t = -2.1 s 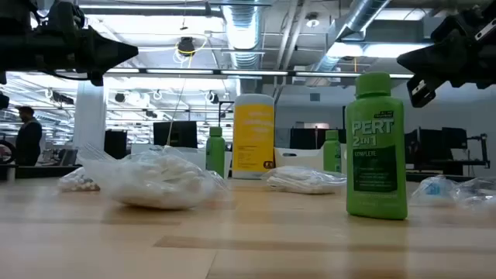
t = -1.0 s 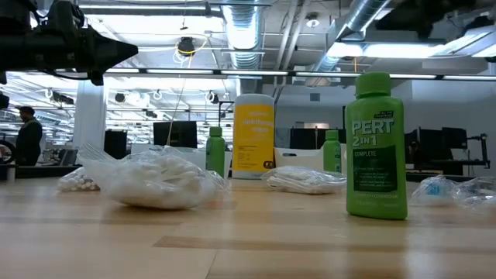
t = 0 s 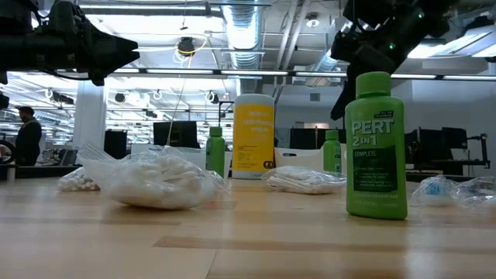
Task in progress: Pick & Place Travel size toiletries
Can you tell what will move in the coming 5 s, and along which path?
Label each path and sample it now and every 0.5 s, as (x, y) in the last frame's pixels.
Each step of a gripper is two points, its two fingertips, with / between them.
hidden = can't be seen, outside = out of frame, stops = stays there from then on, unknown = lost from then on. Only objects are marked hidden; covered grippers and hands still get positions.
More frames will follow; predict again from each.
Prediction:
green shampoo bottle: (332, 155) (332, 155) (332, 155) (332, 155) (338, 153) (400, 72) (489, 19) hidden hidden hidden hidden
robot's right gripper: (333, 115)/(333, 119) (328, 124)/(329, 127) (324, 134)/(325, 137) (321, 141)/(322, 144) (321, 136)/(321, 137) (371, 29)/(369, 38) outside outside outside outside outside

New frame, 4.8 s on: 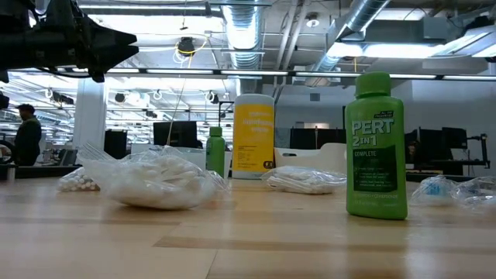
green shampoo bottle: (376, 148) (376, 148) (376, 148) (376, 148) (376, 148) (376, 148) (376, 148) (376, 148) (378, 107) hidden hidden
robot's right gripper: outside outside outside outside outside (377, 32)/(339, 59) (382, 67)/(343, 89) (378, 98)/(353, 108) (367, 96)/(356, 101) outside outside

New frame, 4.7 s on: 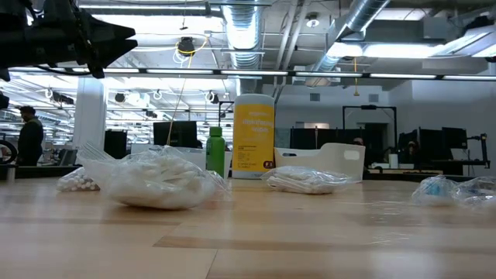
robot's right gripper: outside outside outside outside outside outside outside outside outside outside (216, 55)/(222, 64)

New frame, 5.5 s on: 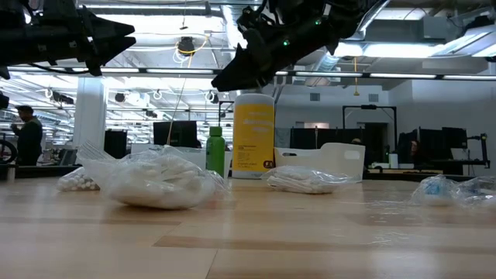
green shampoo bottle: (215, 155) (215, 155) (215, 155) (215, 155) (215, 155) (215, 155) (215, 155) (217, 137) (224, 66) hidden hidden
robot's left gripper: (136, 40)/(135, 31) (138, 42)/(137, 34) (141, 48)/(140, 39) (141, 47)/(140, 39) (141, 47)/(140, 39) (141, 47)/(140, 39) (141, 47)/(140, 39) (141, 46)/(140, 38) (142, 50)/(141, 42) (144, 65)/(143, 58) (144, 68)/(143, 62)
robot's right gripper: (215, 84)/(220, 89) (208, 115)/(215, 118) (208, 124)/(214, 128) (209, 124)/(213, 127) (212, 128)/(216, 131) (213, 128)/(215, 129) (212, 127)/(214, 129) (207, 130)/(208, 131) (240, 8)/(240, 15) outside outside

